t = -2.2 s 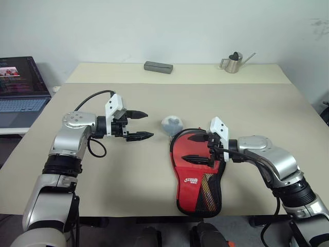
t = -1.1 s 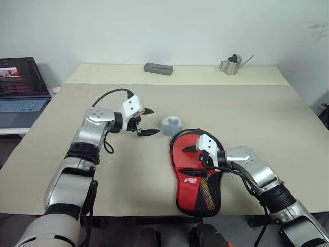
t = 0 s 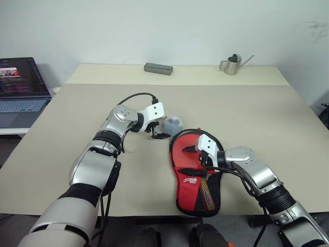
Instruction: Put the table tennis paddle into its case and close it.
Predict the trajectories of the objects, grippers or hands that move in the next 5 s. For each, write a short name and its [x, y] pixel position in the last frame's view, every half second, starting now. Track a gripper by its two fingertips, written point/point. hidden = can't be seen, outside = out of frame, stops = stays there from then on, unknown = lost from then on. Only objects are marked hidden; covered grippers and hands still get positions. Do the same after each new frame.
blue and white plush zipper charm: [173, 126] [174, 126] [174, 128] [174, 130] [174, 130] [177, 128] [180, 121] [183, 115] hidden hidden hidden
left gripper: [167, 117]/[171, 136] [172, 127]/[174, 131] [172, 128]/[174, 132] [172, 131]/[173, 135] [173, 130]/[174, 134] [177, 127]/[177, 131] [181, 121]/[182, 124] [191, 115]/[193, 118] [205, 116]/[206, 119] [214, 118]/[215, 122] [213, 118]/[216, 126]
right gripper: [182, 150]/[177, 170] [182, 150]/[177, 170] [186, 148]/[179, 166] [190, 146]/[181, 162] [190, 145]/[182, 162] [190, 145]/[182, 162] [189, 145]/[181, 162] stops

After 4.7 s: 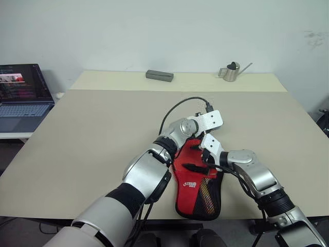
left gripper: [214, 123]/[215, 126] [212, 115]/[216, 127] [198, 101]/[204, 119] [171, 100]/[178, 119] [168, 115]/[173, 134] [183, 125]/[186, 145] [199, 138]/[201, 158] [204, 144]/[206, 165] stops
right gripper: [190, 147]/[181, 165] [189, 147]/[181, 164] [187, 147]/[180, 164] [188, 148]/[182, 166] [199, 149]/[194, 170] [216, 149]/[212, 171] [230, 146]/[225, 167] [233, 127]/[225, 147] [226, 112]/[216, 128] [218, 114]/[208, 127] [214, 121]/[209, 127]

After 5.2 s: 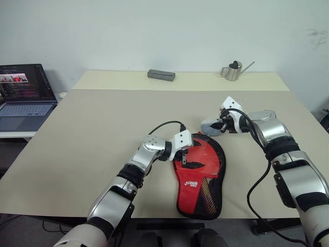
red and black paddle case: [199, 175] [200, 176] [201, 177] [201, 177] [202, 179] [203, 180] [207, 182] stops
blue and white plush zipper charm: [213, 127] [228, 134] [252, 151] [255, 172] [252, 192] [241, 202] [245, 223] [242, 245] [234, 239] [225, 238] [222, 237]
left gripper: [202, 145]/[205, 165] [202, 146]/[206, 166] [202, 146]/[206, 166] [203, 147]/[206, 167] [204, 148]/[208, 169] [205, 149]/[209, 170] [209, 150]/[212, 171] [209, 151]/[212, 171] [209, 151]/[212, 171] [208, 150]/[211, 171] [199, 149]/[203, 170]
right gripper: [212, 123]/[210, 126] [229, 131]/[227, 134] [253, 149]/[251, 151] [258, 171]/[255, 174] [258, 192]/[255, 201] [248, 203]/[245, 214] [253, 225]/[252, 237] [252, 246]/[250, 246] [242, 232]/[245, 246] [231, 199]/[240, 229] [236, 157]/[235, 179]

